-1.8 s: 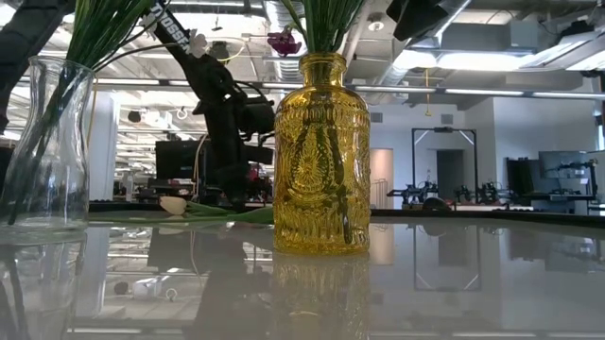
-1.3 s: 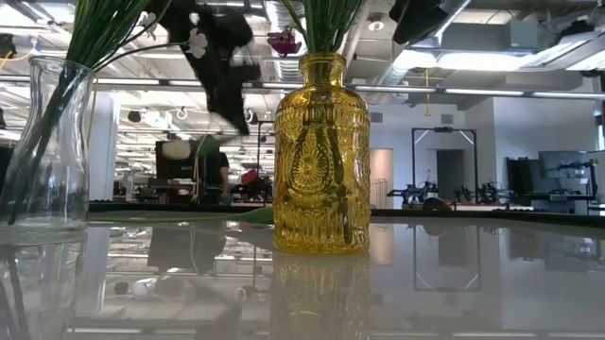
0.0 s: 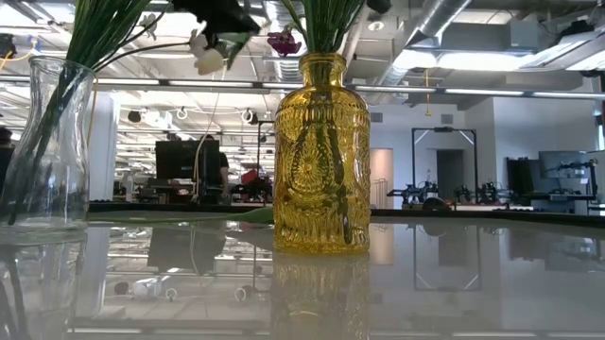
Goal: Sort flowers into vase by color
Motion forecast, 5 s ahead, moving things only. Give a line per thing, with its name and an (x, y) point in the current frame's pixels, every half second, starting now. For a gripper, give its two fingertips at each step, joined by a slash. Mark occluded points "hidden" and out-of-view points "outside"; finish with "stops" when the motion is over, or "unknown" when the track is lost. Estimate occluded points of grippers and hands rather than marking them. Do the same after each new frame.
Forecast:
white tulip with green stem: (251, 37) (268, 56) (271, 60) (266, 56) (331, 21) (358, 4) hidden hidden hidden hidden hidden
robot's left gripper: (258, 30)/(258, 30) (286, 55)/(286, 55) (287, 51)/(287, 51) (288, 49)/(288, 46) outside outside outside outside outside outside outside
robot's right gripper: outside (317, 32)/(309, 9) (317, 54)/(308, 37) (313, 43)/(313, 43) (346, 43)/(346, 42) outside outside outside outside outside outside/(363, 10)

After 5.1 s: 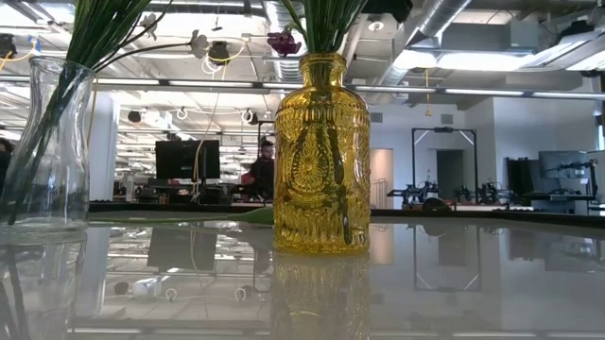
white tulip with green stem: hidden hidden (54, 9) (53, 24) (70, 62) (64, 77) (64, 81) stops
clear glass vase: (49, 151) (49, 151) (49, 151) (49, 151) (63, 155) (56, 154) stops
robot's left gripper: outside outside outside outside outside (82, 4)/outside (66, 26)/(43, 6) (106, 81)/(101, 76) (146, 67)/(144, 62) (209, 84)/(210, 81) (240, 161)/(237, 159)
robot's right gripper: outside/(364, 11) outside/(363, 6) outside/(363, 6) outside/(363, 6) outside/(363, 5) outside/(363, 5) outside/(364, 6) (388, 13)/(380, 41) (406, 16)/(391, 49) outside/(406, 36) outside/(424, 15)

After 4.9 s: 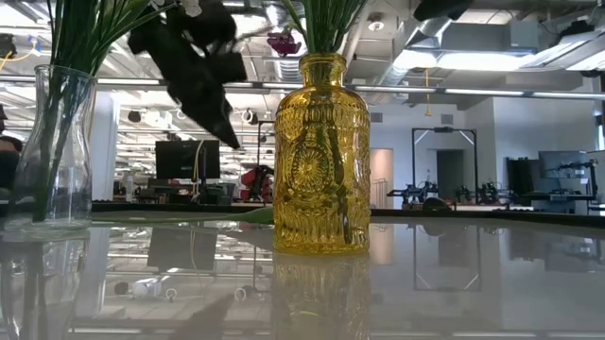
tulip with broad green leaf: (227, 217) (227, 217) (227, 217) (230, 216) (262, 131) hidden hidden hidden hidden hidden (76, 9)
robot's left gripper: (238, 145)/(236, 143) (227, 207)/(219, 205) (226, 211)/(217, 211) (209, 228)/(207, 228) (261, 155)/(261, 155) (237, 22)/(237, 22) outside outside outside outside outside
robot's right gripper: outside/(421, 19) outside/(434, 37) outside/(429, 35) outside/(424, 28) outside/(426, 25) outside/(420, 18) outside/(406, 10) stops

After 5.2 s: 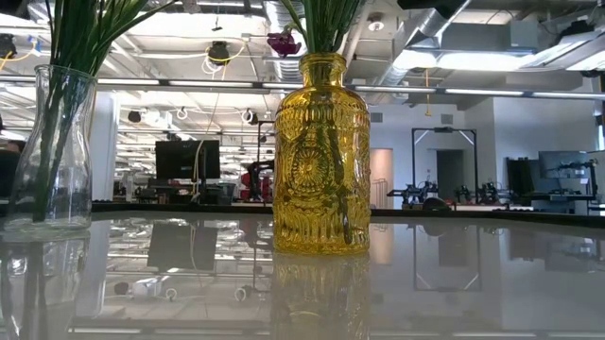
tulip with broad green leaf: (76, 9) (74, 22) (73, 35) (73, 45) (73, 53) (73, 61) (73, 71) (73, 74) (73, 76) (73, 80) (74, 83)
robot's left gripper: outside outside outside outside outside outside outside outside outside (92, 18)/(74, 4) (78, 49)/(41, 9)
robot's right gripper: outside/(406, 5) outside/(403, 7) outside/(400, 11) stops

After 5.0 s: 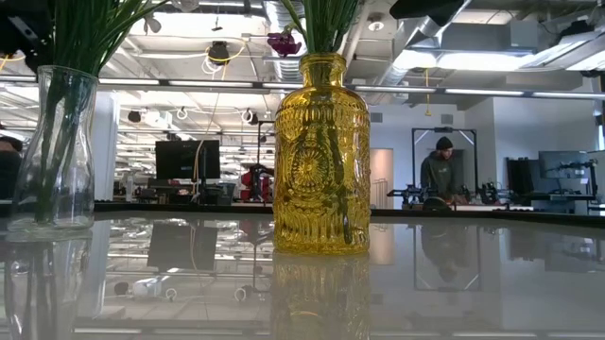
robot's left gripper: (78, 49)/(41, 9) (95, 73)/(81, 48) (133, 98)/(131, 89) (160, 44)/(162, 38) (168, 36)/(168, 27) (167, 70)/(168, 61) (169, 87)/(169, 78) (169, 86)/(168, 76) (170, 93)/(166, 83) (167, 112)/(161, 101) (167, 113)/(161, 102)
robot's right gripper: outside/(397, 15) outside/(408, 24) (415, 27)/(408, 48) (393, 35)/(394, 52) (408, 48)/(404, 66) (423, 84)/(423, 85) (440, 112)/(440, 112) (459, 122)/(459, 122) (464, 118)/(464, 119) stops

